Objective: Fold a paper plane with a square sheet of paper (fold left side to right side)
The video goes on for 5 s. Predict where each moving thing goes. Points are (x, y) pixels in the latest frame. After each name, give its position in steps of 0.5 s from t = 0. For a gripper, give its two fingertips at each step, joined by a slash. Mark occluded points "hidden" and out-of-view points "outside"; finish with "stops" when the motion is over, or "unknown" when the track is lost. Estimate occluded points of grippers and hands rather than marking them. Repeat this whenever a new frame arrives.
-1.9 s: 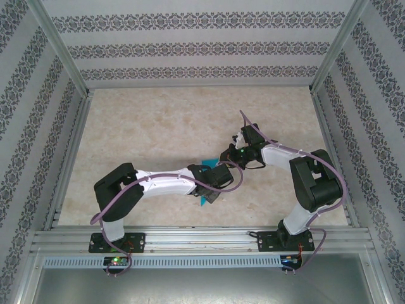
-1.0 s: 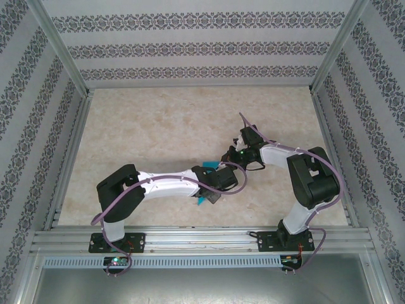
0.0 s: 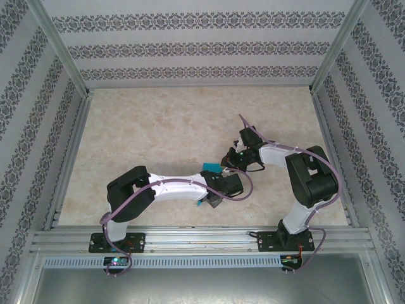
blue folded paper: (208, 179) (208, 179) (210, 177) (213, 176) (214, 176) (213, 173) stops
robot's left gripper: (208, 189)/(212, 193) (209, 192)/(211, 194) (210, 191)/(210, 191) (212, 188)/(212, 188) (214, 186)/(214, 186) (214, 183)/(214, 183) (213, 181)/(213, 181) (215, 179)/(215, 179) (215, 181)/(215, 181) (212, 181)/(215, 179) (207, 178)/(212, 176)
robot's right gripper: (221, 167)/(221, 167) (222, 168)/(222, 168) (231, 157)/(236, 161) (241, 166)/(250, 171) (230, 172)/(239, 176) (221, 172)/(228, 175) (215, 169)/(221, 172) (214, 168)/(219, 171) stops

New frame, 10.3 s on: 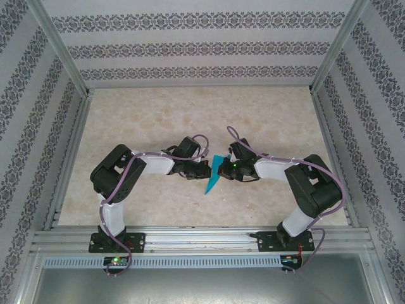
robot's left gripper: (211, 177)/(211, 177) (207, 176)/(211, 175) (210, 172)/(211, 172) (214, 181)/(214, 181) (212, 184)/(213, 184) (210, 187)/(210, 187) stops

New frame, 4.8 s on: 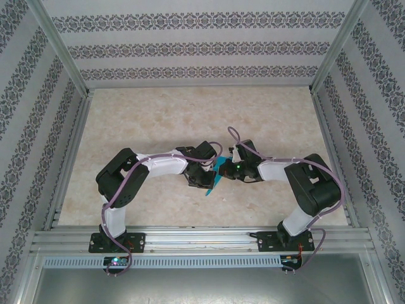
robot's right gripper: (220, 172)/(220, 172) (228, 163)/(228, 163) (233, 158)/(233, 158) (240, 149)/(240, 149) (218, 173)/(218, 174) (214, 179)/(214, 179) stops

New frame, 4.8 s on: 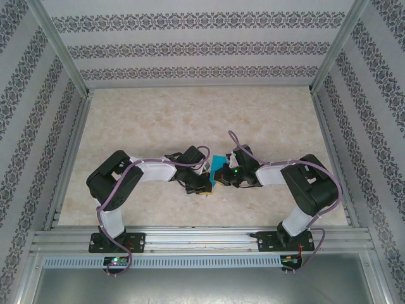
robot's left gripper: (211, 193)/(211, 193) (211, 193)/(211, 193) (210, 193)/(210, 193) (207, 195)/(208, 195) (202, 200)/(202, 200) (211, 188)/(212, 188) (210, 190)/(210, 190) (210, 190)/(210, 190) (215, 183)/(215, 183) (218, 182)/(218, 182) (215, 187)/(215, 187)
robot's right gripper: (214, 180)/(214, 180) (214, 180)/(214, 180) (214, 180)/(214, 180) (214, 180)/(214, 180) (214, 180)/(214, 180) (213, 180)/(213, 180) (213, 180)/(213, 180) (217, 166)/(217, 166) (219, 170)/(219, 170) stops

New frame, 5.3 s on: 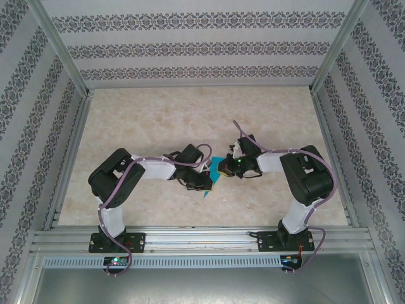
robot's left gripper: (211, 190)/(212, 190) (204, 198)/(204, 198) (200, 202)/(201, 202) (195, 178)/(198, 178) (190, 167)/(200, 167) (187, 160)/(198, 159) (197, 172)/(204, 169) (204, 175)/(208, 172) (204, 176)/(207, 174) (196, 178)/(200, 176) (193, 179)/(196, 177)
robot's right gripper: (218, 171)/(218, 171) (218, 172)/(218, 172) (220, 171)/(220, 171) (219, 155)/(221, 156) (231, 151)/(244, 156) (245, 157)/(265, 165) (232, 165)/(253, 173) (218, 157)/(236, 163) (213, 160)/(232, 166) (214, 162)/(229, 167) (215, 165)/(224, 168)

